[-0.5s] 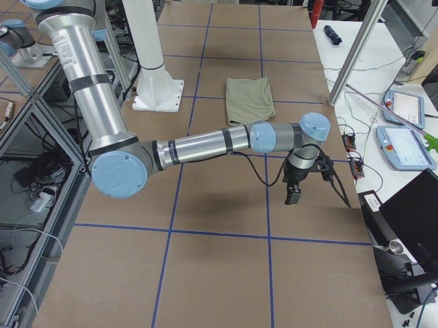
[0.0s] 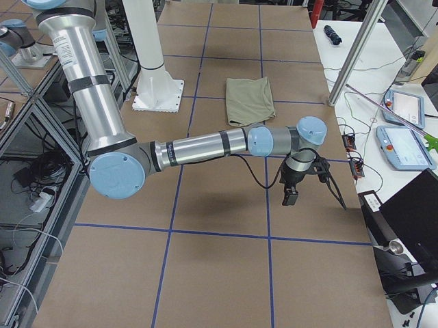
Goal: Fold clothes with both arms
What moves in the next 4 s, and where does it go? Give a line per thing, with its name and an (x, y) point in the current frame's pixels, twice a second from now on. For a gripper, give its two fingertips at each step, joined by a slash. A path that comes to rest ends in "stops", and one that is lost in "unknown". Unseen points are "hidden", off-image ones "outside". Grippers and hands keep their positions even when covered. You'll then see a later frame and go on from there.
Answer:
robot's right gripper: (282, 184)/(284, 204) (278, 184)/(280, 204) (276, 183)/(277, 204) (272, 178)/(274, 199) (268, 182)/(269, 203) (266, 183)/(267, 204) (262, 189)/(265, 210) (253, 194)/(255, 216) (251, 194)/(252, 215)

